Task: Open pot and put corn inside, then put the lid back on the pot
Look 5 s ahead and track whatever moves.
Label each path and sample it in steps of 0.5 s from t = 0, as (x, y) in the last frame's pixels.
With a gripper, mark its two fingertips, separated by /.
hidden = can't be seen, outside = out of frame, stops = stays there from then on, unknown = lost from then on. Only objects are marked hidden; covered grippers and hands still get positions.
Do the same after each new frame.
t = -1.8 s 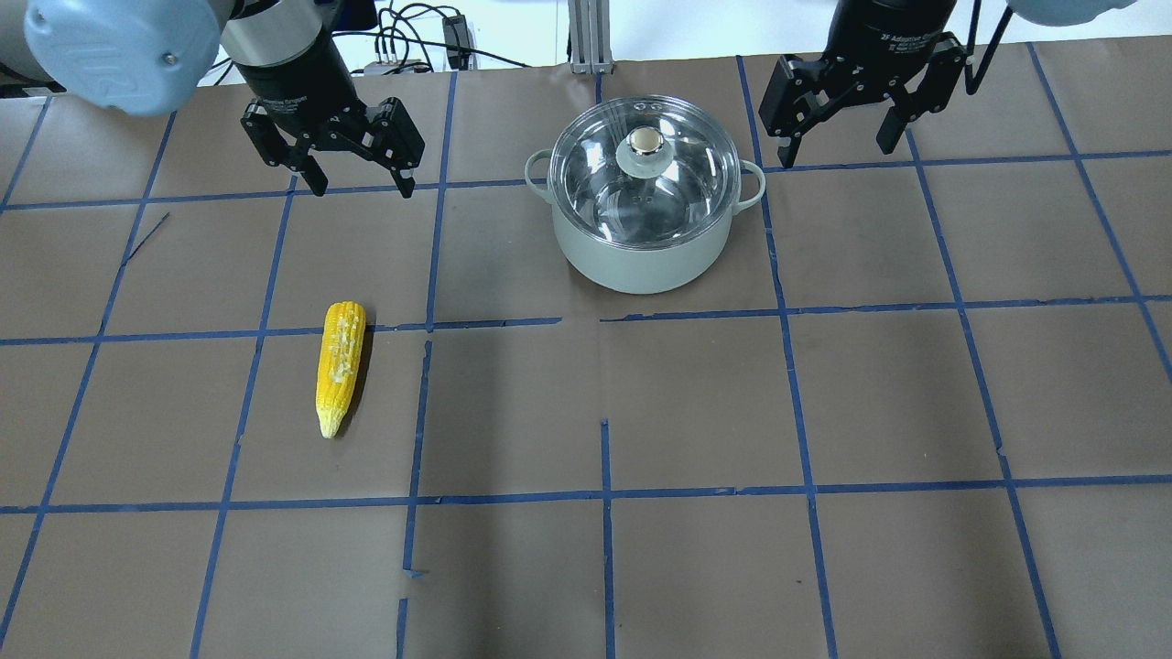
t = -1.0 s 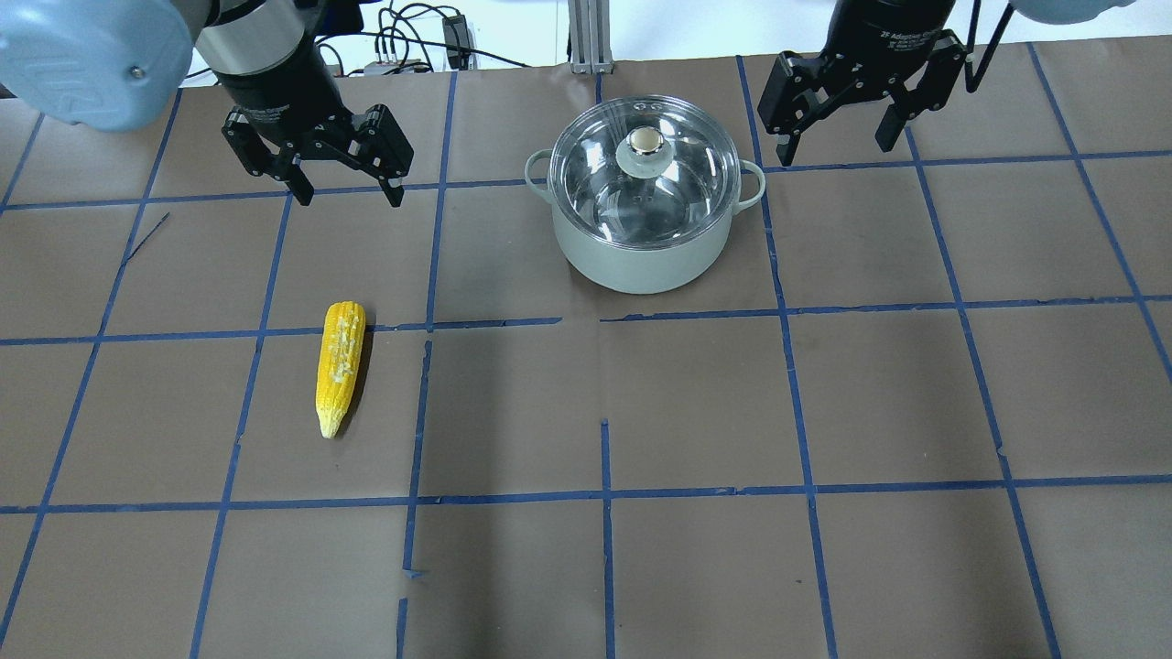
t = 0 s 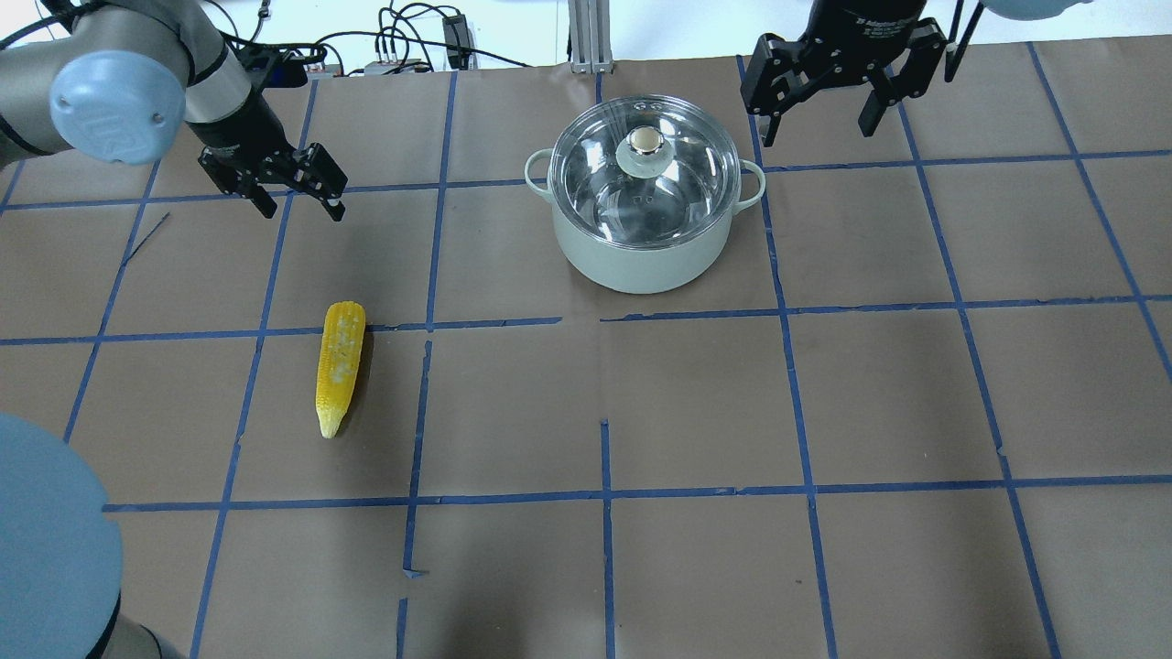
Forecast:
yellow corn cob: (339, 366) (339, 366) (339, 366) (339, 366) (339, 366) (339, 366) (331, 349) (357, 285) (488, 233) (597, 194) (605, 194)
glass pot lid: (645, 170) (645, 170) (645, 170) (645, 170) (645, 169) (658, 149) (734, 123) (857, 133) (903, 171) (934, 202) (935, 203)
robot's left gripper: (275, 214)/(338, 216) (305, 271)/(365, 268) (315, 313)/(375, 308) (316, 331)/(377, 324) (321, 337)/(381, 332) (329, 335)/(373, 332) (331, 315)/(349, 315) (351, 248)/(370, 246) (492, 183)/(512, 180) (591, 157)/(609, 151) (608, 152)/(625, 146)
robot's right gripper: (763, 142)/(854, 135) (666, 120)/(746, 120) (618, 138)/(689, 140) (608, 152)/(675, 154) (622, 153)/(664, 155) (627, 129)/(666, 131) (717, 101)/(759, 99) (843, 114)/(883, 109) (905, 168)/(943, 163) (922, 190)/(959, 185) (923, 192)/(961, 187)

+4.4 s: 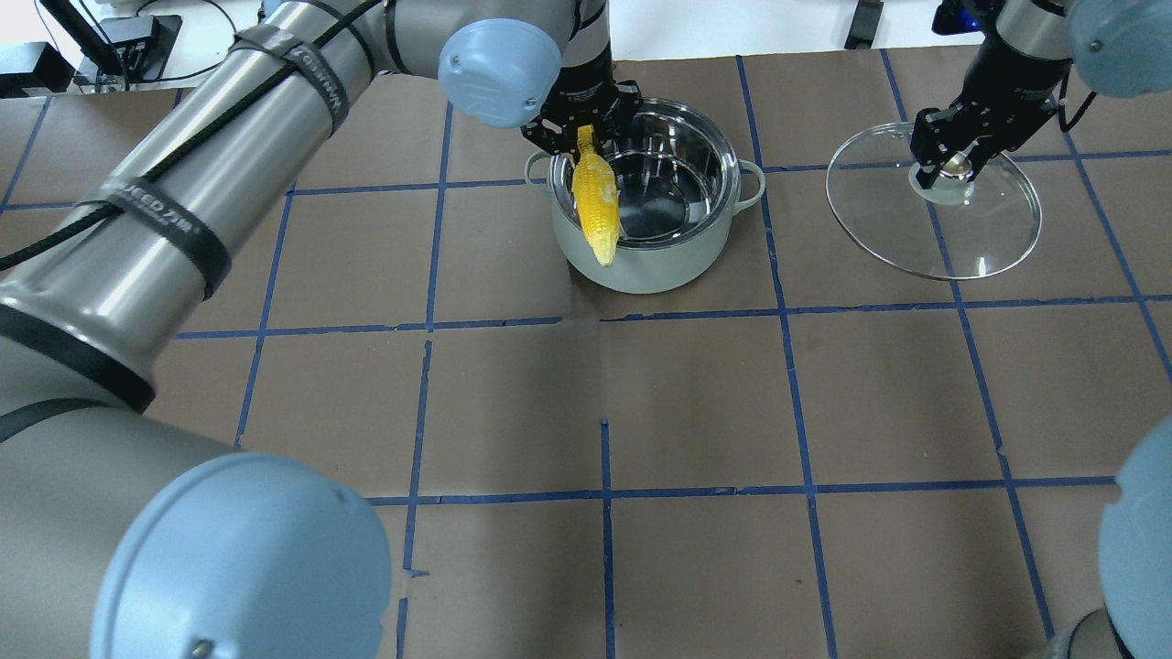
yellow corn cob: (595, 194) (603, 194) (612, 194) (620, 194) stops
glass pot lid: (934, 201) (935, 203) (935, 204) (936, 205) (929, 185) (904, 154) (809, 126) (730, 139) (664, 161) (653, 164) (650, 167)
robot's left gripper: (578, 164)/(596, 158) (608, 152)/(624, 146) (607, 155)/(623, 150) (588, 153)/(634, 138) (561, 144)/(624, 128) (468, 144)/(536, 134) (354, 180)/(432, 171) (293, 195)/(378, 190) (280, 207)/(366, 202) (271, 211)/(359, 206) (266, 216)/(355, 211)
robot's right gripper: (919, 188)/(957, 182) (923, 192)/(961, 187) (923, 192)/(961, 187) (922, 191)/(960, 186) (923, 177)/(962, 172) (891, 139)/(932, 134) (793, 107)/(836, 106) (688, 115)/(729, 117) (644, 139)/(682, 143) (632, 142)/(670, 146) (629, 146)/(667, 150)

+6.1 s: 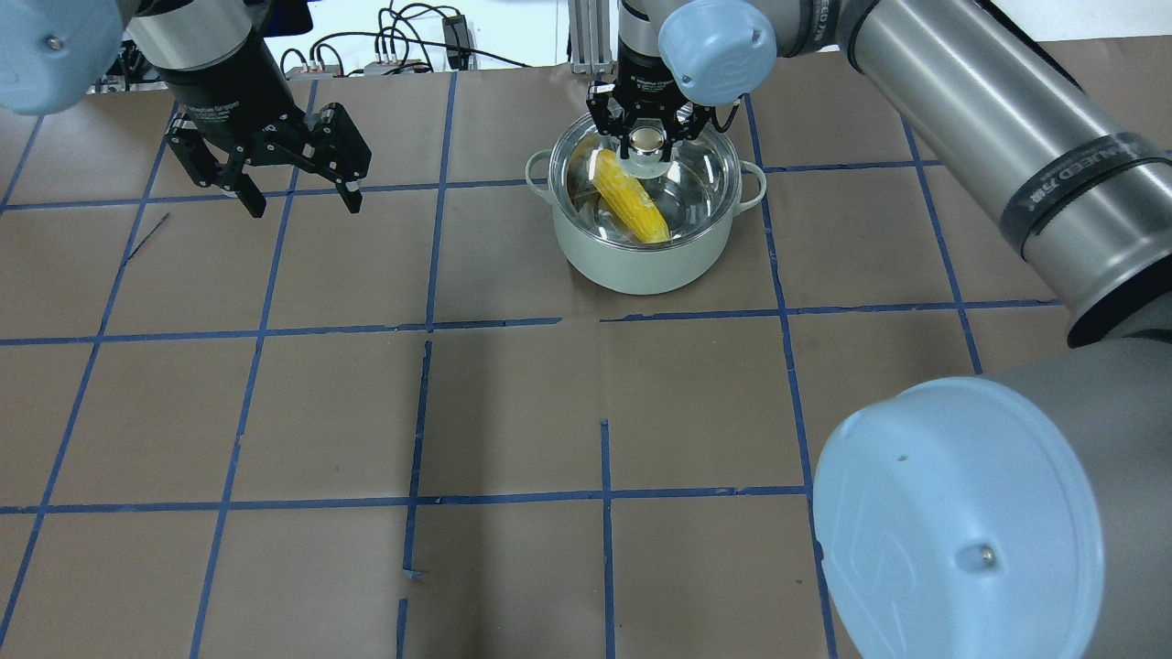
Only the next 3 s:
robot's right gripper: (625, 154)/(662, 158) (625, 152)/(662, 155) (625, 151)/(662, 154) (611, 143)/(679, 149) (661, 132)/(738, 126) (772, 165)/(858, 154) (805, 180)/(898, 171)

